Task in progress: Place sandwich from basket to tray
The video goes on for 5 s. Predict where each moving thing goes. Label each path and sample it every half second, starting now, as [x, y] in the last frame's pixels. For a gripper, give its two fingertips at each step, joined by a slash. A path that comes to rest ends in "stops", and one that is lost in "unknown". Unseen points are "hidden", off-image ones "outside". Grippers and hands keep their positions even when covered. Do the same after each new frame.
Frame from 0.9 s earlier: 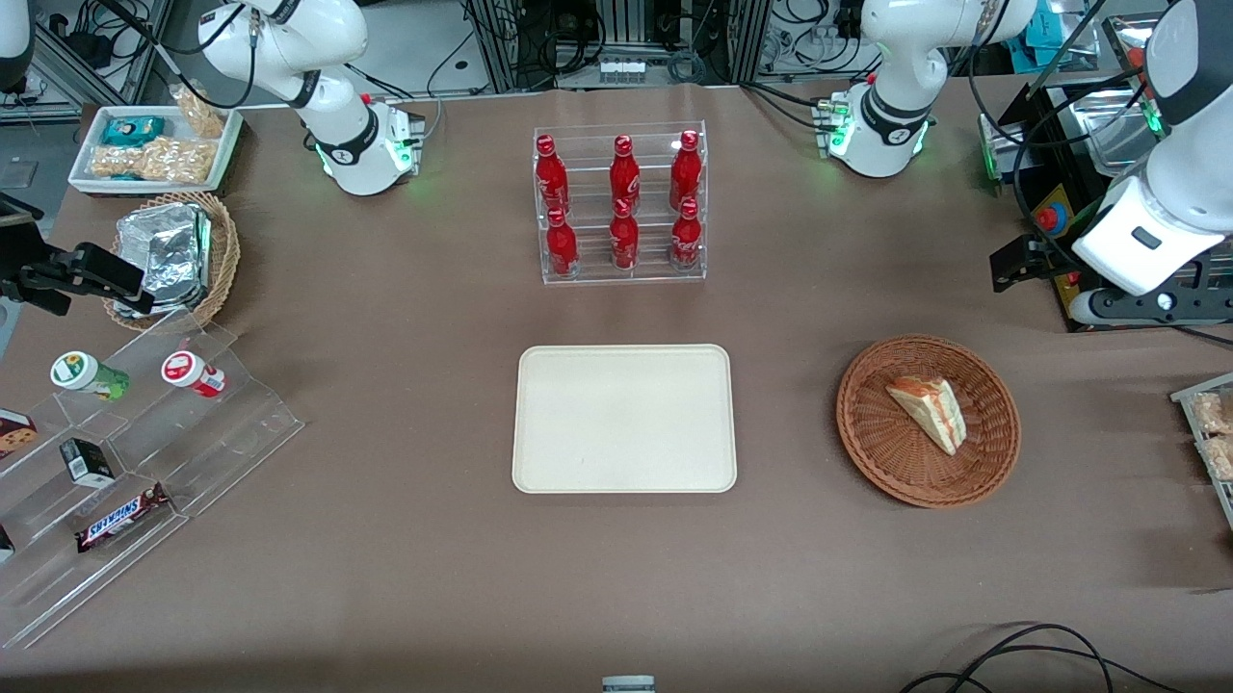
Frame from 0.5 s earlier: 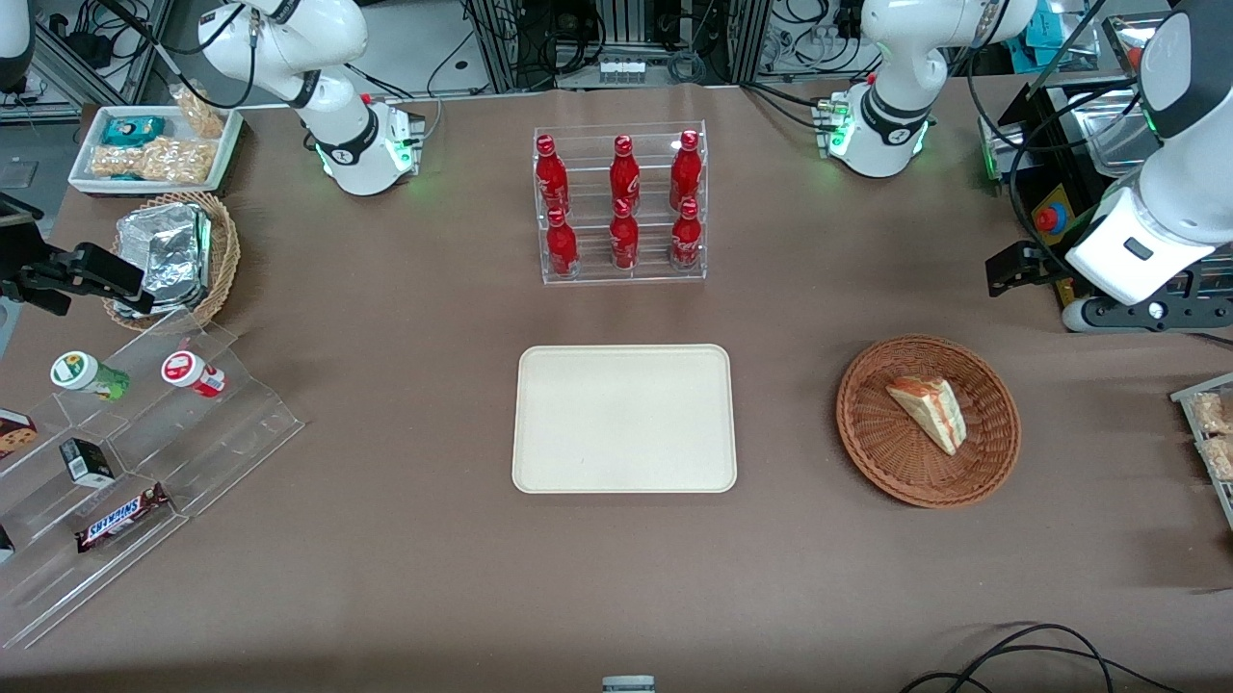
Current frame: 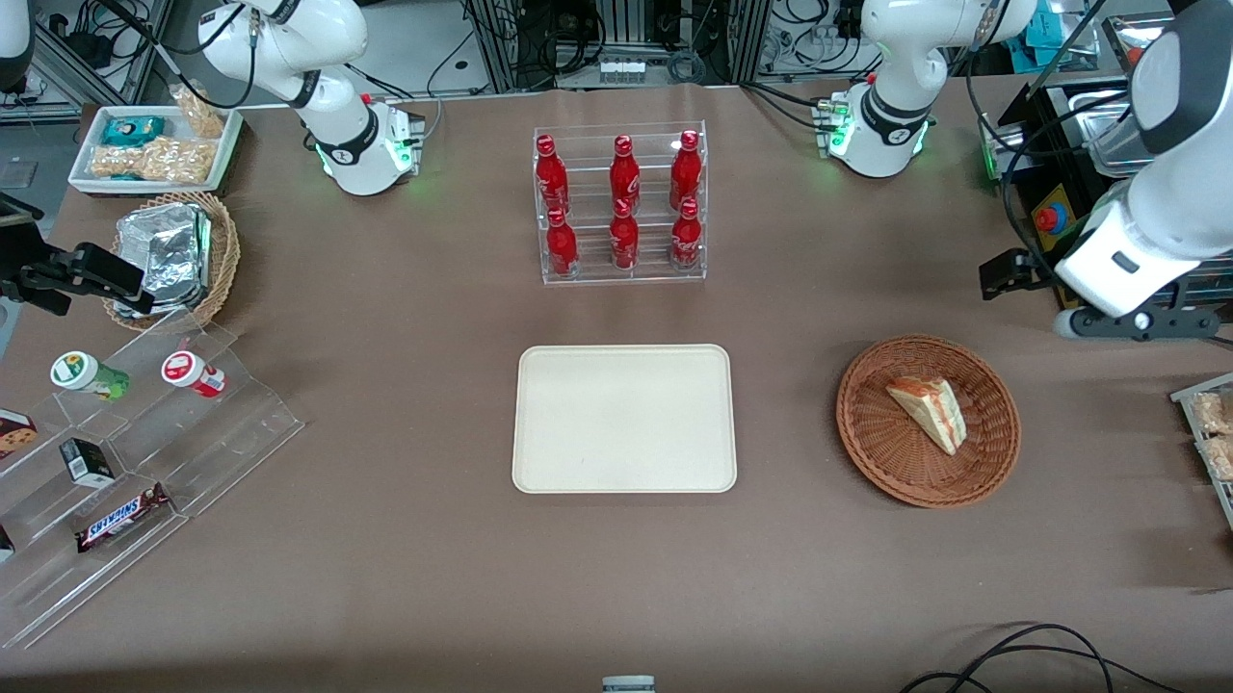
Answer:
triangular sandwich: [931, 412] [931, 412] [931, 412] [931, 411] [926, 406] [876, 400] [735, 423] [656, 423] [629, 423] stops
gripper: [986, 294]/[1062, 294] [937, 356]/[1001, 357] [912, 394]/[963, 375] [917, 416]/[950, 382] [928, 396]/[940, 383] [876, 383]/[884, 379] [722, 400]/[731, 399] [633, 402]/[641, 402] [627, 403]/[638, 402] [625, 389]/[676, 385] [750, 384]/[814, 371]

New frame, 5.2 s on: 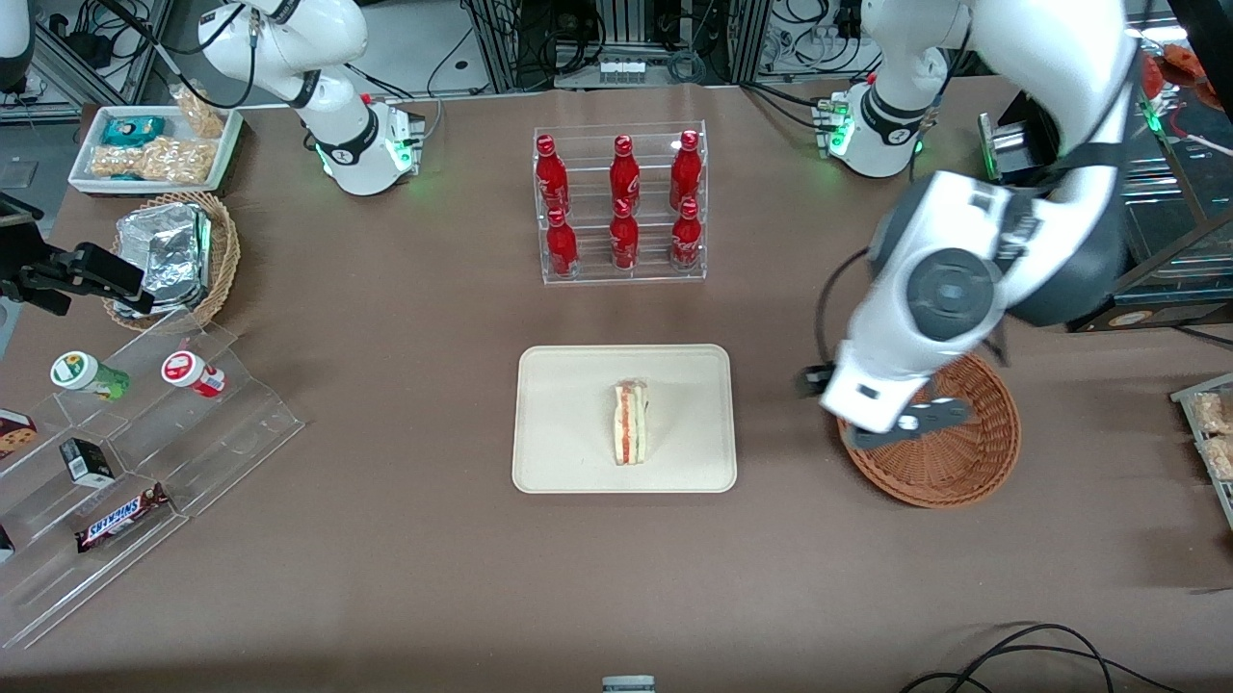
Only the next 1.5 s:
gripper: [814, 390]/[878, 371] [928, 346]/[998, 335] [977, 309]/[1055, 310] [1013, 304]/[1093, 306]

